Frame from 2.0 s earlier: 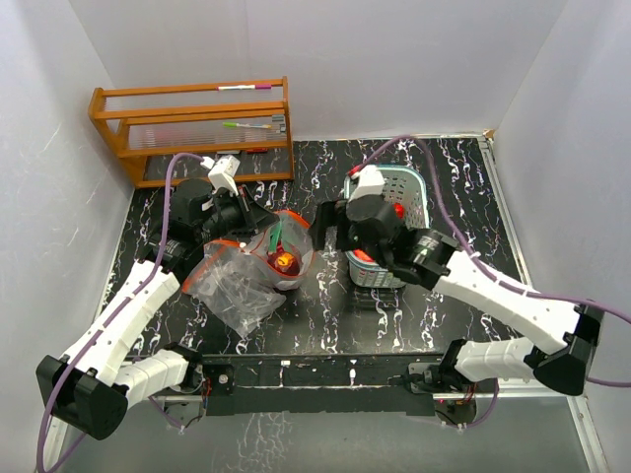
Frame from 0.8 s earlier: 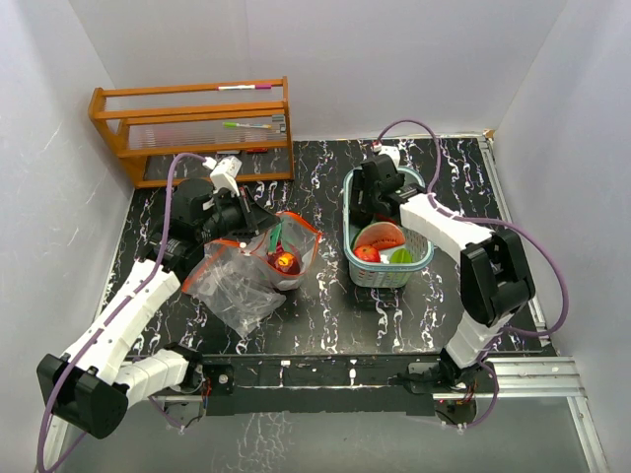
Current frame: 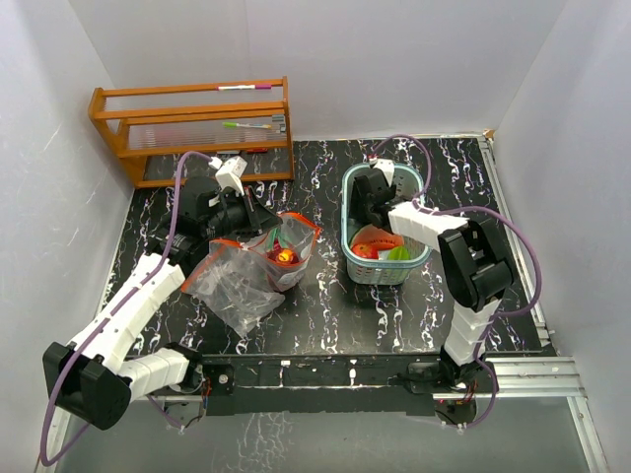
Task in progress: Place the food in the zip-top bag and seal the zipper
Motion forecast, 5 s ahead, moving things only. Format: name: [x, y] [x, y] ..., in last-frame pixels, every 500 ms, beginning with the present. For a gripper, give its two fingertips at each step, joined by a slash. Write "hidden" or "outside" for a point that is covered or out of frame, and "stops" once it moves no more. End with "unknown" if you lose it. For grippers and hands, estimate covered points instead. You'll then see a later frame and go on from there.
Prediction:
dark purple mangosteen: [363, 214] [366, 199] [376, 224] [383, 243] [387, 246] [389, 246] [389, 246] [384, 239] [335, 240] [286, 241] [287, 243]
robot's right gripper: [358, 210]/[378, 213] [365, 195]/[386, 197] [360, 197]/[368, 196] [359, 224]/[392, 226] [372, 227]/[406, 231] [375, 240]/[406, 242] [379, 250]/[402, 250] [376, 237]/[397, 238] [333, 218]/[353, 215] [282, 254]/[300, 247] [263, 254]/[293, 242]

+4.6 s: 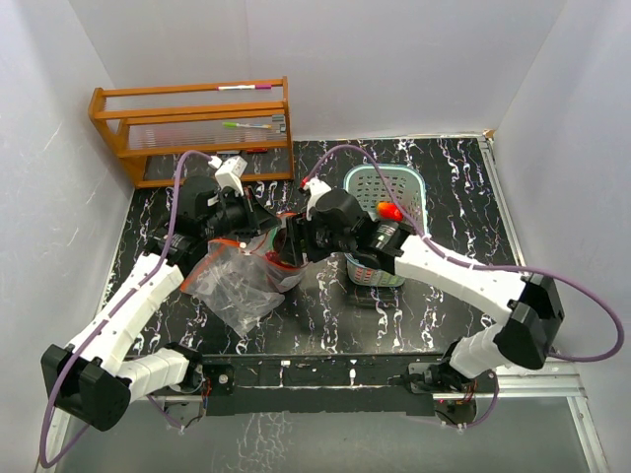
clear zip bag with orange zipper: [283, 250] [282, 251] [281, 251] [283, 254] [286, 256] [289, 258] [291, 261] [294, 263] [295, 263] stops
clear zip bag with orange zipper: [234, 286] [233, 286] [232, 286] [231, 288] [230, 291] [229, 294] [228, 297] stops
dark red apple: [285, 263] [285, 265] [285, 266] [288, 266] [292, 267] [295, 267] [299, 268] [302, 268] stops
pink-red toy vegetable with green leaves: [274, 255] [274, 255] [273, 255] [278, 260] [282, 265] [287, 269] [292, 274] [297, 279] [300, 282] [303, 284] [306, 286]
robot's left gripper: [280, 220]/[281, 220] [277, 218]/[277, 218] [276, 221]/[277, 221] [274, 221]/[275, 221] [273, 220]/[274, 220] [272, 221]/[273, 221] [271, 223]/[271, 223] [278, 242]/[280, 243] [265, 238]/[287, 253] [251, 262]/[275, 277] [253, 248]/[277, 264]
robot's right gripper: [281, 255]/[299, 248] [263, 254]/[294, 242] [291, 244]/[325, 235] [299, 258]/[332, 250] [295, 269]/[313, 264] [307, 257]/[309, 257] [311, 247]/[314, 247] [319, 250]/[321, 250] [320, 247]/[323, 247] [324, 243]/[326, 243] [322, 241]/[324, 241]

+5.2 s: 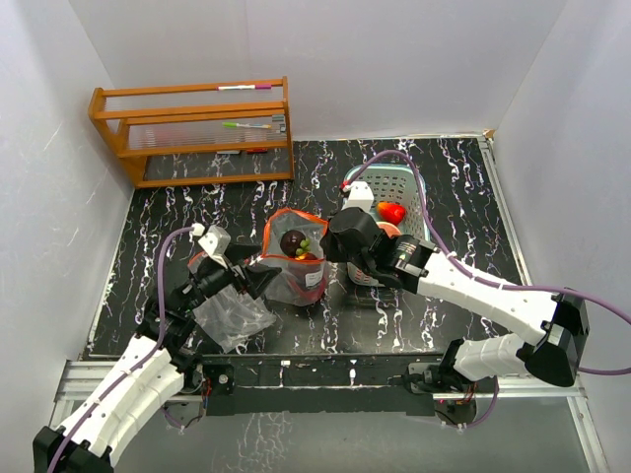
clear zip bag with orange zipper: [295, 257] [296, 257] [298, 257] [296, 260] [294, 264] [299, 283] [304, 301] [305, 305] stops
dark purple mangosteen: [294, 243] [294, 243] [295, 243] [291, 241] [288, 241] [298, 259] [308, 277] [311, 281] [315, 282] stops
dark red apple: [306, 264] [307, 264] [307, 264] [301, 267] [295, 271] [293, 289] [291, 307] [291, 310] [291, 310] [292, 306] [293, 305]
pink-red toy vegetable with green leaves: [307, 287] [308, 287] [309, 287] [306, 289] [303, 294] [301, 313] [299, 333] stops
robot's left gripper: [261, 247]/[281, 266] [265, 256]/[278, 269] [270, 257]/[274, 260] [273, 252]/[274, 254] [276, 245]/[277, 247] [286, 249]/[286, 251] [288, 281]/[288, 284] stops
robot's right gripper: [322, 241]/[324, 240] [325, 238]/[327, 238] [323, 239]/[325, 239] [326, 239]/[329, 239] [332, 247]/[365, 241] [325, 252]/[356, 227] [304, 269]/[319, 228] [289, 283]/[294, 253] [283, 291]/[285, 259] [287, 279]/[287, 276] [287, 278]/[287, 275]

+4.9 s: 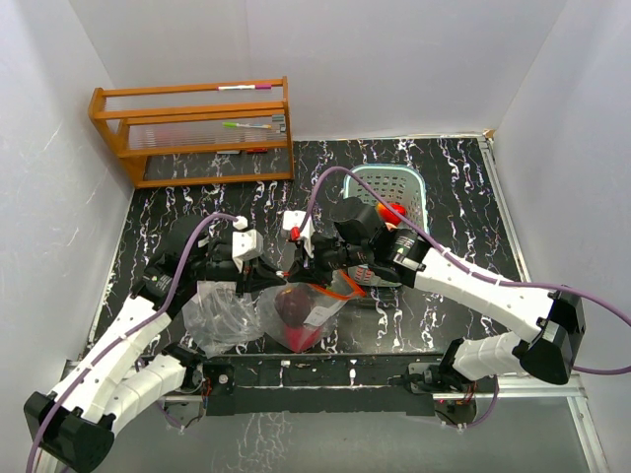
clear zip bag with orange zipper: [306, 309] [306, 309] [309, 308] [309, 306] [309, 305] [309, 305] [309, 305] [303, 302] [298, 296] [299, 270] [296, 245]
dark purple mangosteen: [318, 280] [318, 280] [322, 279] [321, 278] [321, 278] [320, 278] [320, 278] [320, 280] [319, 281] [313, 271] [308, 258]
dark red apple: [293, 305] [294, 305] [296, 304] [296, 302] [296, 302] [296, 302] [296, 302] [292, 297] [289, 289] [287, 260] [286, 239]
pink-red toy vegetable with green leaves: [301, 335] [301, 335] [303, 334] [305, 332] [305, 332] [305, 332] [305, 332] [294, 326] [283, 317] [282, 290] [279, 265]
robot's left gripper: [286, 277]/[286, 280] [285, 276]/[285, 281] [286, 275]/[287, 279] [289, 275]/[289, 276] [287, 275]/[288, 276] [287, 275]/[288, 276] [287, 275]/[288, 276] [285, 271]/[285, 272] [283, 257]/[283, 258] [273, 216]/[274, 217] [269, 186]/[270, 186]
robot's right gripper: [287, 278]/[288, 275] [288, 278]/[288, 276] [291, 276]/[291, 274] [292, 281]/[296, 264] [288, 277]/[292, 242] [280, 279]/[281, 255] [278, 274]/[278, 266] [280, 269]/[280, 265] [300, 270]/[301, 266] [320, 277]/[322, 274] [330, 285]/[332, 282]

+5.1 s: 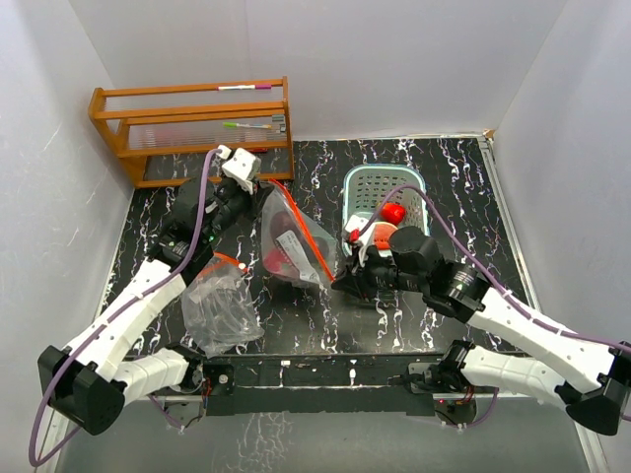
clear zip bag with orange zipper: [296, 241] [270, 206] [248, 177] [244, 172] stops
clear zip bag with orange zipper: [219, 305] [219, 305] [219, 305] [219, 305] [219, 305] [231, 287] [267, 263] [299, 261] [303, 245] [300, 245] [297, 246]
dark purple mangosteen: [308, 256] hidden hidden [221, 179] stops
dark red apple: [286, 236] [261, 210] [242, 189] stops
pink-red toy vegetable with green leaves: [278, 260] [257, 227] [240, 200] stops
robot's left gripper: [269, 183]/[270, 183] [258, 154]/[259, 154] [226, 142]/[260, 145] [183, 160]/[223, 163] [176, 181]/[219, 183] [178, 185]/[220, 188] [199, 189]/[236, 188] [251, 219]/[270, 210] [269, 246]/[281, 228] [275, 252]/[283, 235] [280, 241]/[283, 236]
robot's right gripper: [331, 284]/[333, 281] [330, 277]/[358, 255] [325, 279]/[352, 257] [261, 272]/[283, 253] [225, 268]/[242, 252] [235, 272]/[237, 271] [300, 226]/[304, 225] [325, 255]/[328, 253] [320, 249]/[323, 247] [314, 255]/[317, 254] [307, 261]/[310, 259]

